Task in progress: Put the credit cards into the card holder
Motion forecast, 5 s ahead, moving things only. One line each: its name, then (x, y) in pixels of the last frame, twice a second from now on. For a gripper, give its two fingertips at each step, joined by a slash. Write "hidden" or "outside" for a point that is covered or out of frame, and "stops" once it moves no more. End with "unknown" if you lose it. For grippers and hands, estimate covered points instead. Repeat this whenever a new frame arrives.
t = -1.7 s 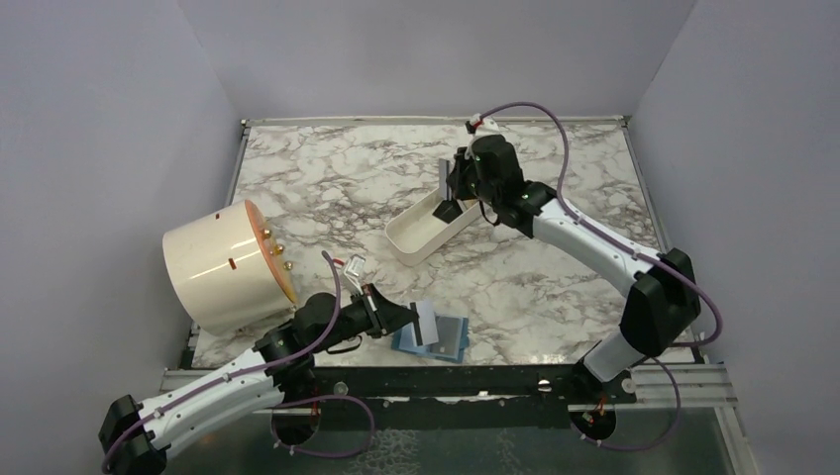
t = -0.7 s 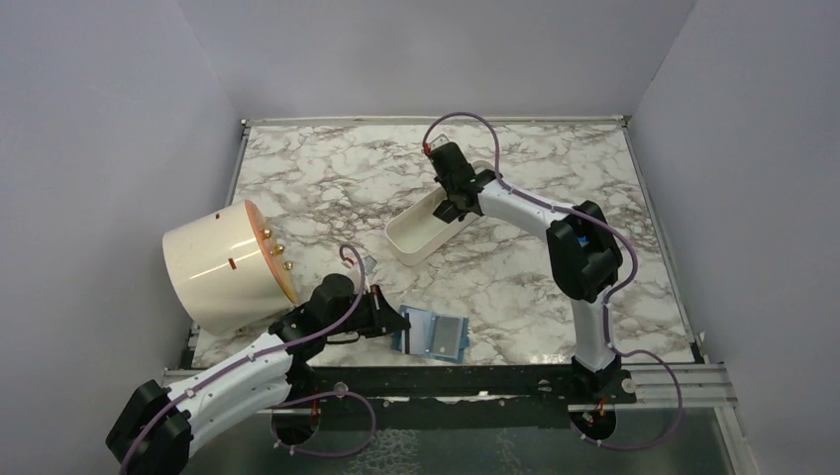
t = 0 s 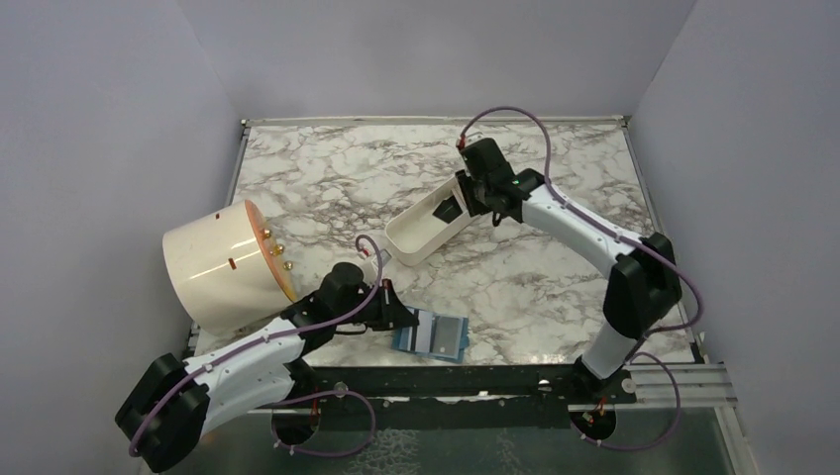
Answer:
grey card with black stripe: (420, 332) (421, 334) (423, 337) (424, 339) (426, 338) (427, 334) (429, 333) (432, 334) (434, 336) (436, 339) (439, 341)
robot's left gripper: (419, 321)/(419, 321) (421, 324)/(421, 324) (423, 327)/(423, 327) (423, 327)/(423, 327) (423, 324)/(423, 324) (422, 319)/(422, 319) (424, 320)/(424, 320) (427, 325)/(427, 325) (428, 326)/(428, 326) (429, 327)/(429, 327) (432, 332)/(432, 332)
robot's right gripper: (472, 205)/(485, 200) (462, 285)/(474, 284) (450, 322)/(457, 321) (450, 322)/(455, 321) (449, 321)/(455, 320) (449, 321)/(455, 320) (449, 320)/(455, 320) (451, 321)/(457, 320) (452, 320)/(459, 320) (462, 331)/(469, 331) (455, 338)/(459, 339)

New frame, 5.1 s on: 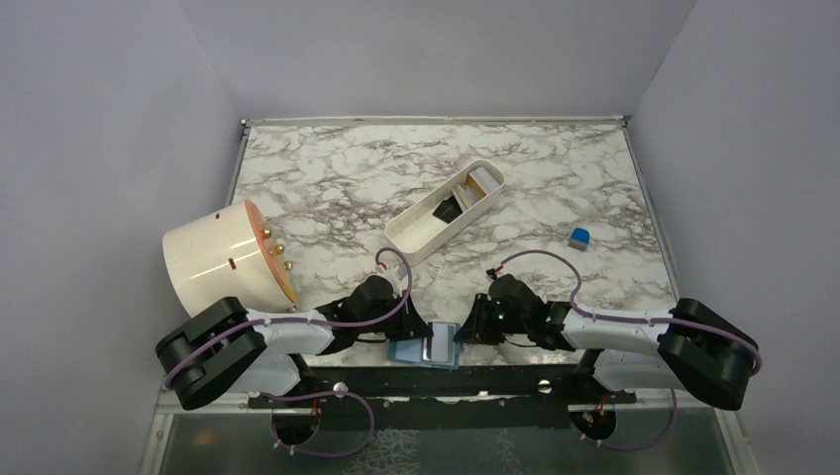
blue card holder: (425, 344) (423, 344) (420, 344) (424, 343) (429, 337) (430, 332) (431, 331) (428, 325) (417, 315) (411, 311) (410, 310)
grey card with black stripe: (440, 341) (434, 342) (432, 344) (439, 344) (445, 338) (445, 334) (446, 333) (441, 328) (429, 318) (423, 314) (421, 312)
robot's left gripper: (432, 332)/(432, 332) (421, 326)/(432, 325) (423, 331)/(435, 330) (433, 332)/(442, 331) (431, 314)/(449, 313) (391, 322)/(411, 320) (397, 326)/(411, 324) (401, 320)/(401, 320) (388, 308)/(388, 308) stops
robot's right gripper: (455, 338)/(459, 339) (456, 339)/(461, 340) (455, 342)/(459, 343) (457, 336)/(460, 336) (455, 318)/(465, 316) (445, 307)/(452, 295) (445, 310)/(449, 298) (445, 326)/(446, 308) (440, 329)/(438, 313) (438, 324)/(437, 309) (436, 313)/(436, 310)

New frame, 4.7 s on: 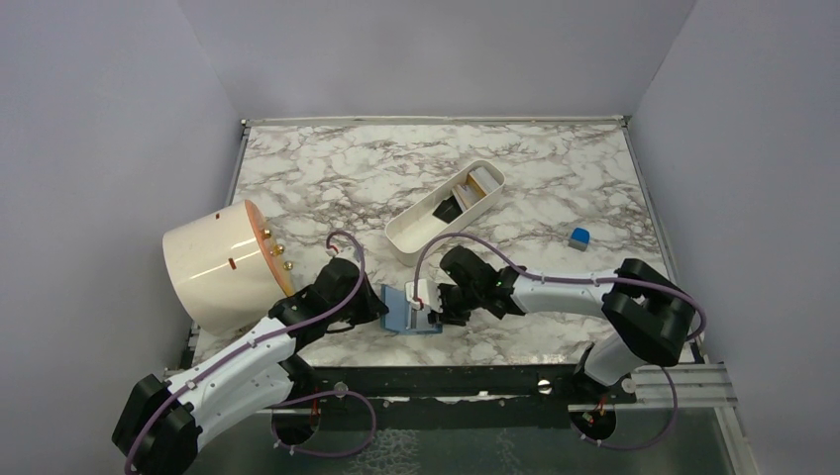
robot's left gripper: (387, 309)/(387, 309) (383, 308)/(383, 308) (380, 307)/(380, 307) (379, 306)/(379, 306) (398, 306)/(405, 303) (412, 306)/(414, 305) (408, 307)/(417, 303) (405, 304)/(418, 300) (414, 304)/(414, 304) stops
robot's right gripper: (437, 321)/(436, 308) (437, 309)/(436, 307) (436, 299)/(436, 297) (430, 305)/(431, 303) (423, 306)/(423, 304) (426, 310)/(427, 309) (426, 312)/(426, 310) (427, 315)/(428, 313) (428, 316)/(428, 314) (425, 320)/(427, 312) (431, 312)/(436, 300)

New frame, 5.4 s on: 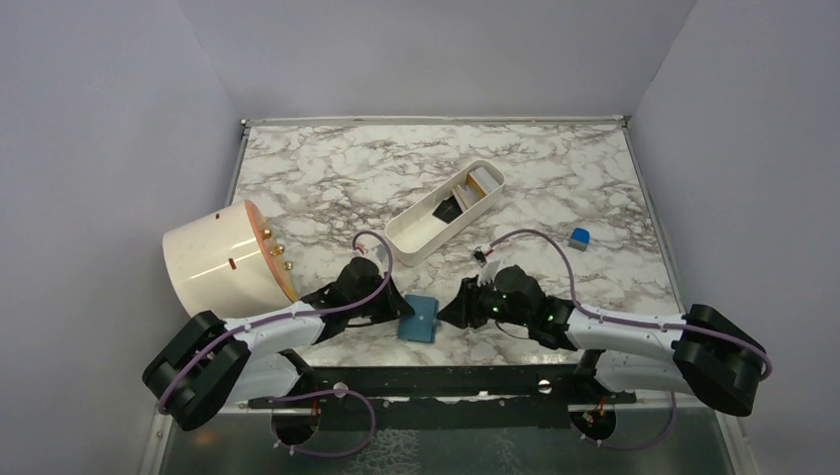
robot's right gripper: (438, 315)/(444, 313) (436, 323)/(441, 323) (433, 324)/(437, 324) (432, 328)/(440, 329) (432, 328)/(440, 330) (429, 324)/(436, 325) (430, 318)/(438, 318) (431, 321)/(437, 321) (428, 318)/(433, 318) stops

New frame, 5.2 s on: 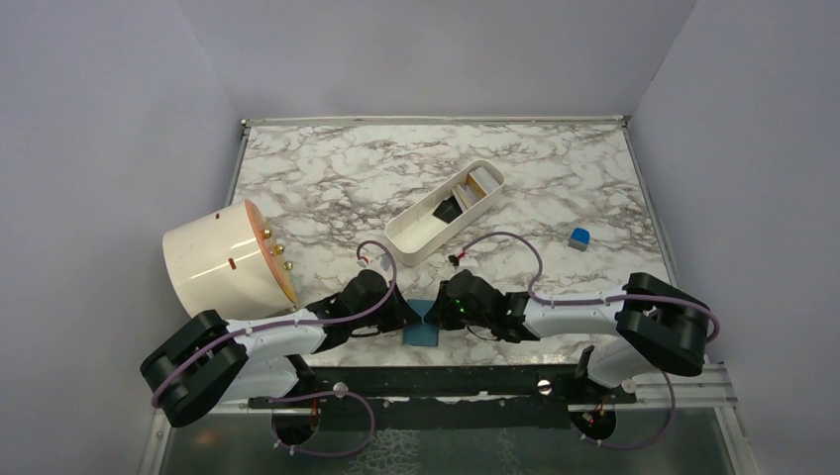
blue card holder: (421, 323) (421, 323) (420, 323) (420, 323) (418, 323) (417, 324) (422, 339) (426, 347) (429, 334) (430, 312) (430, 308)
robot's left gripper: (420, 319)/(421, 319) (420, 318)/(420, 318) (419, 318)/(419, 318) (418, 319)/(418, 319) (416, 319)/(416, 319) (414, 320)/(414, 320) (409, 318)/(409, 318) (390, 280)/(411, 278) (361, 275)/(397, 276) (348, 271)/(384, 271) (353, 262)/(388, 268)
robot's right gripper: (426, 318)/(428, 318) (425, 319)/(427, 318) (423, 320)/(425, 320) (423, 321)/(424, 321) (424, 322)/(426, 322) (424, 325)/(426, 324) (423, 325)/(426, 324) (435, 330)/(450, 325) (433, 360)/(449, 352) (436, 323)/(451, 318) (448, 287)/(482, 279)

